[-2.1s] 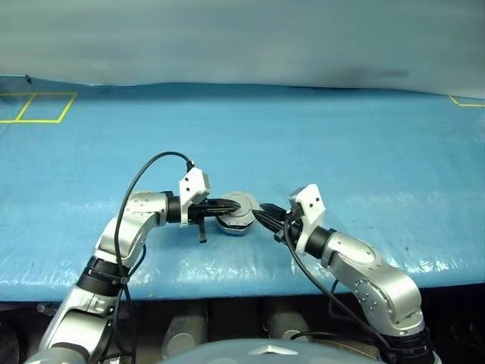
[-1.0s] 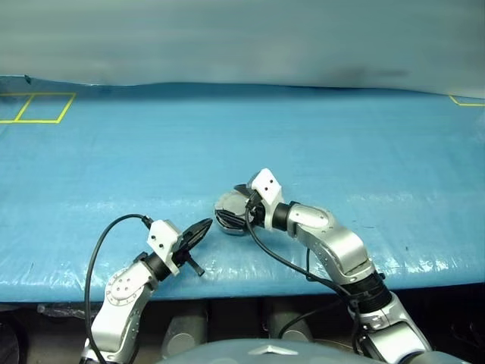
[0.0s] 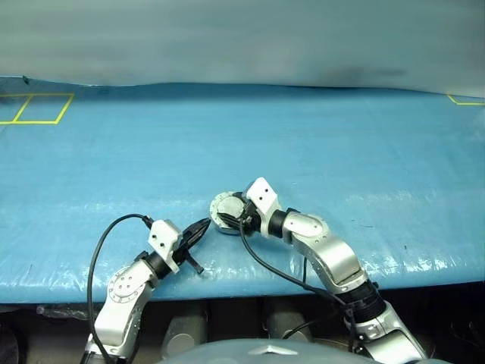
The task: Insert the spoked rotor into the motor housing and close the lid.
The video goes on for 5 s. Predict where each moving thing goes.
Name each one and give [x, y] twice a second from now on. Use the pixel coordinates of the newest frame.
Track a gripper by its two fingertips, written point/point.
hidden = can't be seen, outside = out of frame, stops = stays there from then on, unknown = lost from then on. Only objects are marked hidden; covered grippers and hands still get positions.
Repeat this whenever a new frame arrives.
left gripper: [208, 218]/[211, 220] [208, 220]/[210, 221] [207, 218]/[209, 221] [206, 191]/[208, 193] [222, 189]/[224, 191] [218, 194]/[220, 196] [214, 198]/[216, 201] [216, 201]/[218, 203] stops
right gripper: [217, 214]/[233, 194] [216, 214]/[232, 194] [215, 213]/[230, 194] [215, 213]/[230, 194] [214, 214]/[230, 194] [215, 214]/[230, 194] [215, 214]/[230, 194] [217, 215]/[232, 194] [233, 221]/[253, 201] [243, 217]/[258, 210] [241, 209]/[247, 221]

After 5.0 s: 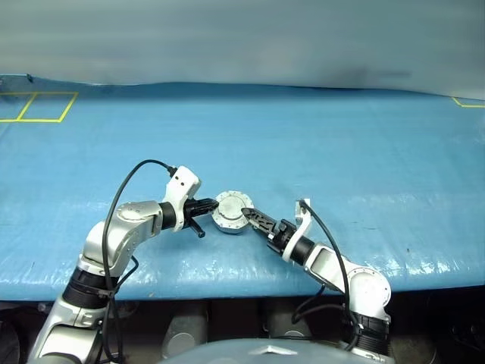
silver round lid: [233, 209] [233, 209] [230, 208] [230, 208] [229, 195] [227, 179] [219, 176] [204, 185] [201, 190] [194, 176] [180, 157]
silver motor housing: [233, 214] [233, 214] [230, 213] [230, 213] [229, 200] [228, 184] [219, 181] [205, 190] [202, 194] [194, 180] [181, 162]
left gripper: [217, 202]/[219, 204] [217, 202]/[219, 204] [214, 202]/[216, 204] [214, 202]/[216, 204] [207, 195]/[210, 193] [198, 194]/[199, 185] [198, 197]/[197, 180] [204, 202]/[203, 178] [205, 199]/[205, 181] [199, 184]/[199, 169] [185, 165]/[185, 150]
right gripper: [241, 209]/[247, 221] [238, 209]/[245, 223] [241, 213]/[245, 221] [240, 215]/[244, 222] [240, 202]/[243, 210] [240, 187]/[242, 196] [232, 183]/[235, 193] [219, 192]/[222, 202] [217, 194]/[220, 204] [220, 211]/[235, 211] [228, 222]/[254, 206]

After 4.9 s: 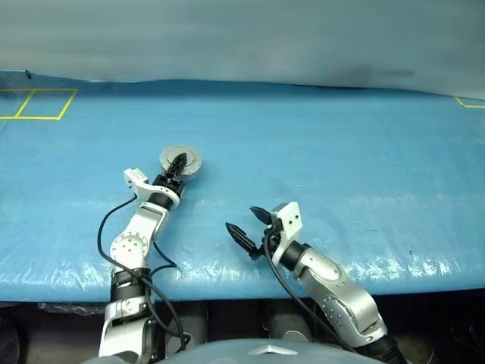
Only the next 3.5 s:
silver round lid: [180, 161] [178, 143] [175, 143] [173, 151] stops
silver motor housing: [181, 165] [179, 148] [176, 148] [174, 156] stops
left gripper: [186, 168]/[186, 153] [183, 151]/[183, 136] [182, 151]/[183, 130] [174, 184]/[177, 169] [164, 197]/[184, 197] [155, 196]/[186, 204] [151, 194]/[182, 202] [150, 194]/[183, 201]
right gripper: [225, 222]/[250, 207] [242, 220]/[268, 203] [236, 225]/[263, 208] [233, 229]/[258, 211] [245, 222]/[270, 206] [254, 214]/[281, 201] [255, 210]/[283, 199] [256, 207]/[285, 196]

